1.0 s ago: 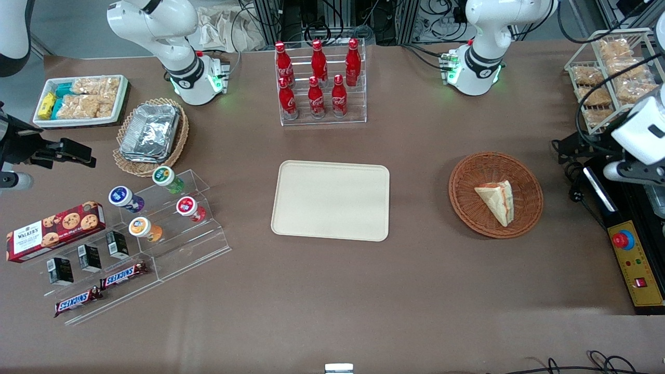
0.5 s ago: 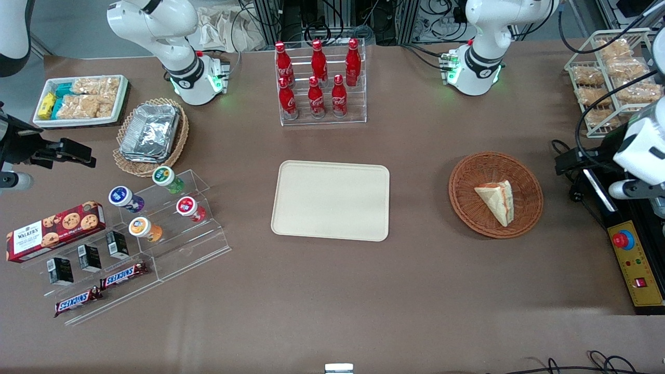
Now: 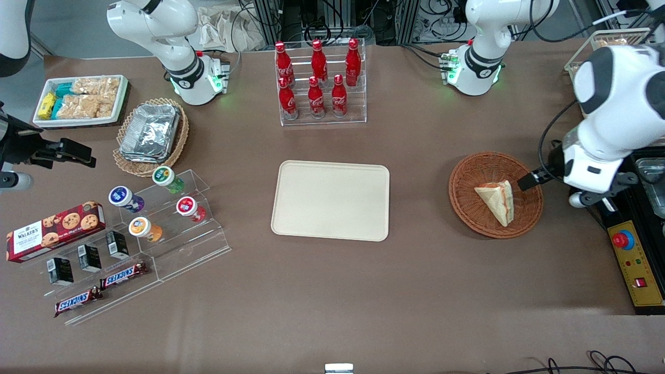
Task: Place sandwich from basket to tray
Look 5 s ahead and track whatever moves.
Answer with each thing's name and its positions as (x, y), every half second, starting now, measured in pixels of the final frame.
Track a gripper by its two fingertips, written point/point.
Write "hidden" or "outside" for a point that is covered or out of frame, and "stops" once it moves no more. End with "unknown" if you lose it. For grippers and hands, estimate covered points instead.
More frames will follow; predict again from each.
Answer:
triangular sandwich: (497, 201) (497, 201) (497, 201) (498, 201) (501, 203) (526, 191) (533, 170) (464, 174) (401, 202) (379, 209) (369, 206)
gripper: (522, 189)/(552, 174) (507, 188)/(529, 171) (498, 196)/(517, 179) (490, 199)/(509, 183) (494, 200)/(502, 192) (518, 185)/(525, 181) (528, 159)/(538, 156) (456, 161)/(466, 159) (397, 187)/(405, 186) (375, 199)/(383, 198) (366, 195)/(373, 195)

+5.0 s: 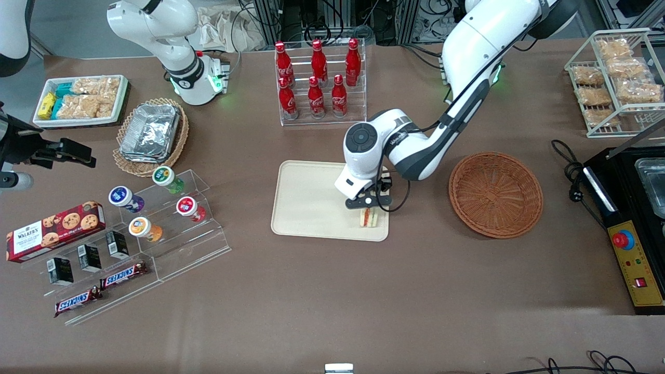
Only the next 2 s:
gripper: (366, 196)/(374, 195) (369, 197)/(375, 197) (364, 204)/(388, 200) (393, 206)/(424, 193) (474, 176)/(513, 166)

